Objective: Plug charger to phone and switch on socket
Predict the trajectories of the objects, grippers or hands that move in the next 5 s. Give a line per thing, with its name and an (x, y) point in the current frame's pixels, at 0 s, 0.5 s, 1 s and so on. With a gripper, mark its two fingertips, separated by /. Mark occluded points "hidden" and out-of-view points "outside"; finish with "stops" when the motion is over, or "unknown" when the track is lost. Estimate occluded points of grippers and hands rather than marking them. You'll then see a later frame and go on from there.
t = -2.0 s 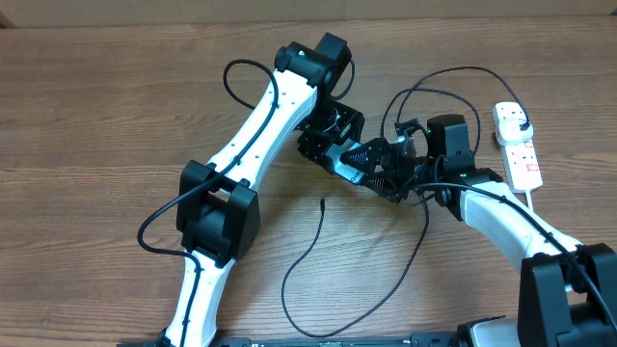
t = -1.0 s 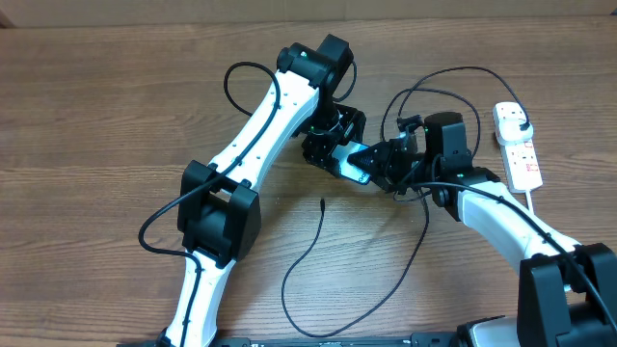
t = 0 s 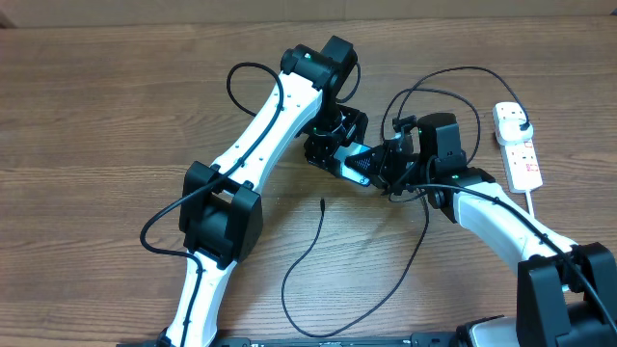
blue-screen smartphone: (345, 161) (345, 160) (347, 162) (338, 124) (355, 111) (371, 94) (381, 78) (375, 81) (372, 85) stops
robot's left gripper: (341, 173)/(358, 145) (313, 166)/(343, 130) (285, 135)/(313, 99) (298, 126)/(322, 85) (317, 107)/(343, 67) (328, 87)/(349, 46) (353, 92)/(378, 51) stops
robot's right gripper: (349, 163)/(349, 164) (351, 165)/(351, 166) (351, 163)/(351, 163) (347, 128)/(347, 128) (359, 120)/(359, 120) (385, 93)/(385, 93) (387, 86)/(387, 86) (378, 89)/(378, 89) stops

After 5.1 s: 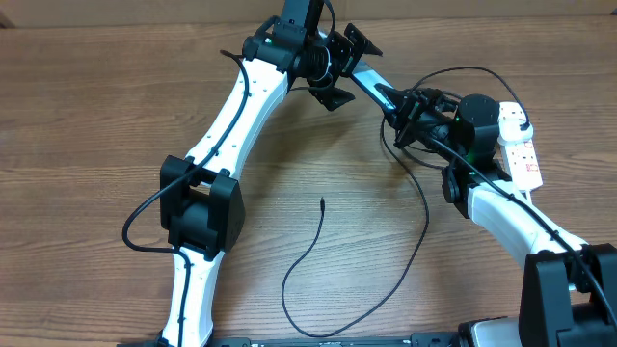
blue-screen smartphone: (371, 85) (371, 85) (372, 86) (372, 86) (373, 86) (366, 85) (333, 79) (300, 74) (271, 78) (247, 95) (240, 101)
robot's left gripper: (353, 94)/(378, 52) (358, 85)/(371, 62) (362, 85)/(374, 65) (367, 89)/(380, 68) (372, 86)/(381, 74) (377, 81)/(379, 78) (376, 81)/(377, 79) (360, 73)/(361, 73) (264, 75)/(265, 74) (259, 89)/(259, 89) (258, 90)/(258, 90)
robot's right gripper: (376, 90)/(376, 90) (375, 91)/(375, 91) (374, 91)/(374, 92) (374, 93)/(374, 93) (375, 93)/(375, 93) (376, 92)/(376, 92) (377, 88)/(374, 95) (380, 73)/(364, 110) (367, 93)/(363, 120) (315, 114)/(337, 140) (298, 195)/(340, 196)

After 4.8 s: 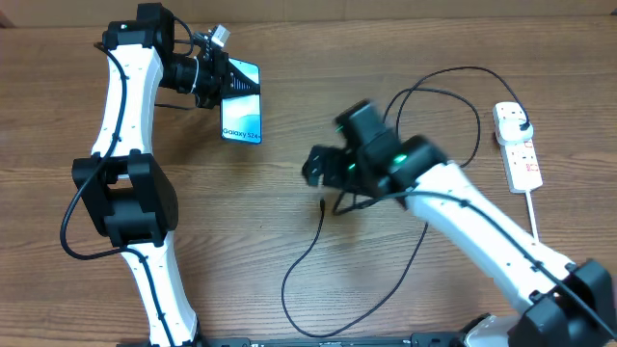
blue-screen smartphone: (240, 100) (239, 101) (239, 101) (240, 101) (242, 100) (244, 93) (249, 55) (258, 22) (265, 5) stops
black charger cable: (403, 191) (403, 191) (403, 191) (403, 191) (403, 191) (398, 182) (392, 167) (384, 155) (378, 148) stops
robot's left gripper: (258, 90)/(258, 90) (257, 91)/(257, 91) (256, 91)/(257, 91) (256, 90)/(257, 90) (259, 90)/(260, 90) (259, 87)/(260, 87) (267, 32)/(267, 32) outside outside stops
robot's right gripper: (307, 173)/(349, 180) (304, 201)/(344, 203) (306, 205)/(339, 206) (311, 212)/(333, 213) (322, 213)/(322, 213) (311, 197)/(311, 197) (291, 127)/(291, 127) (283, 86)/(283, 86) (283, 69)/(283, 69) stops

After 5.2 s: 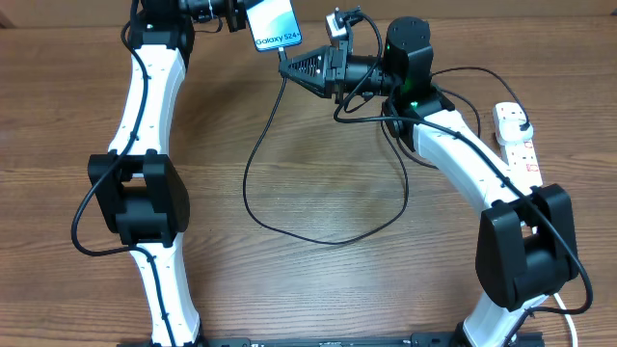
blue-screen smartphone: (267, 9) (268, 10) (270, 13) (264, 17) (251, 21) (243, 33) (268, 98) (283, 123) (298, 146) (304, 153) (310, 158)
black charger cable: (377, 148) (377, 149) (376, 149) (373, 149) (369, 149) (367, 151) (375, 168) (379, 173) (383, 178) (385, 180) (387, 181)
robot's left gripper: outside outside outside outside outside (261, 5)/(261, 4) (277, 89)/(277, 89) (293, 122)/(293, 122) (305, 138)/(305, 138) (318, 141)/(319, 141) (313, 148)/(316, 147)
robot's right gripper: (284, 68)/(284, 68) (283, 68)/(283, 68) (280, 72)/(280, 72) (279, 67)/(281, 71) (303, 48)/(311, 73) (344, 133)/(375, 161) (351, 136)/(386, 157) (334, 126)/(364, 145) stops

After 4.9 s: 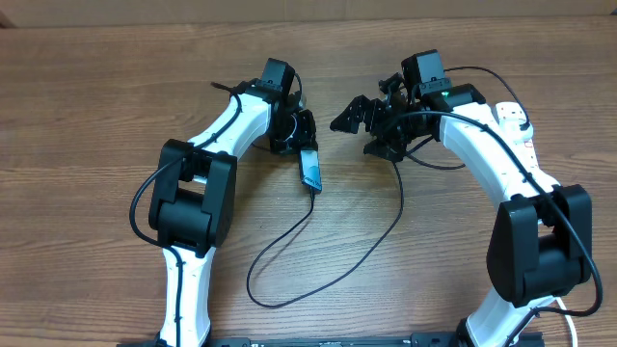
robot's left gripper: (314, 148)/(315, 147) (310, 149)/(320, 145) (307, 152)/(318, 148) (301, 154)/(318, 147) (288, 156)/(323, 146) (222, 152)/(269, 151) (197, 140)/(251, 141) stops
robot's right gripper: (334, 128)/(364, 148) (334, 128)/(365, 148) (334, 129)/(365, 149) (335, 129)/(365, 149) (336, 132)/(367, 152) (341, 135)/(375, 155) (342, 135)/(376, 154) (430, 68)/(468, 94) (577, 83)/(612, 120) (535, 108)/(571, 134) (516, 113)/(548, 137)

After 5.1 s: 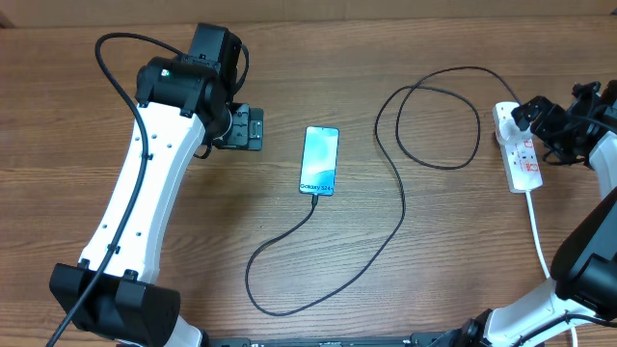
robot's right gripper: (515, 113)/(547, 137) (506, 119)/(535, 144) (506, 116)/(535, 139) (502, 118)/(531, 140) (501, 119)/(529, 141) (499, 118)/(526, 140) (497, 118)/(524, 141) (501, 121)/(526, 149) (538, 105)/(571, 137) (551, 109)/(595, 141) (548, 109)/(591, 141)

